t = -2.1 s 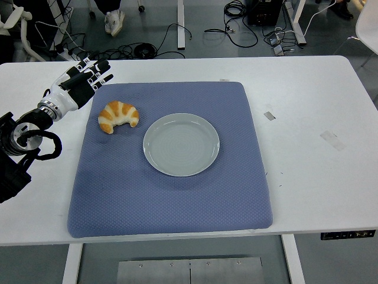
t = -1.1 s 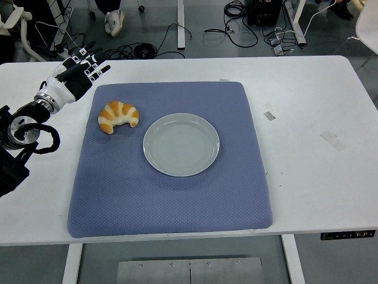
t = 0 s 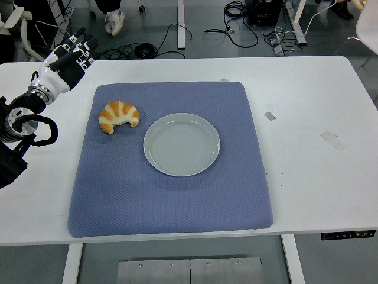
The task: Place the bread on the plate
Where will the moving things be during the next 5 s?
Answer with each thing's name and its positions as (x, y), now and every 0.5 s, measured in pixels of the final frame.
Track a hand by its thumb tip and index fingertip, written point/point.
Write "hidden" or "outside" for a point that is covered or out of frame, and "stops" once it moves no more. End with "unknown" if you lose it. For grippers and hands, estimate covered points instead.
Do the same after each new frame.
croissant: (119, 117) (119, 117) (119, 117) (119, 117) (119, 117) (119, 117) (119, 117) (119, 117) (119, 117) (119, 117) (127, 100)
black and white robot hand: (96, 43)/(84, 28) (102, 45)/(91, 31) (107, 50)/(94, 29) (123, 67)/(110, 32) (132, 80)/(122, 37) (129, 102)/(129, 57) (121, 119)/(128, 78) (114, 125)/(123, 88) (116, 125)/(125, 97) (119, 118)/(126, 103) (127, 100)/(134, 86)

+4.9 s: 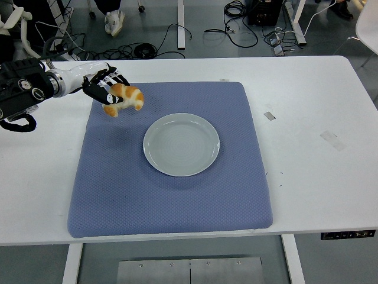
croissant: (123, 99) (145, 105) (167, 117) (182, 130) (182, 136) (176, 138) (180, 137) (181, 139) stops
black and white robot hand: (123, 99)/(130, 85) (145, 106)/(153, 91) (167, 118)/(176, 104) (182, 131)/(191, 117) (182, 138)/(191, 123) (177, 139)/(186, 125) (180, 138)/(189, 125) (182, 141)/(191, 126) (184, 147)/(197, 117) (186, 122)/(197, 80) (180, 94)/(181, 46)

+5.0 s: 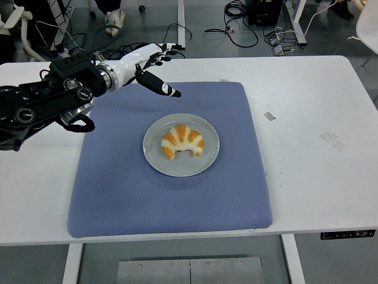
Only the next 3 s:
black and white robot hand: (181, 95)/(182, 47) (155, 75)/(141, 33) (132, 54)/(114, 28) (115, 40)/(95, 23) (109, 33)/(93, 17) (110, 39)/(94, 24) (110, 44)/(95, 28)

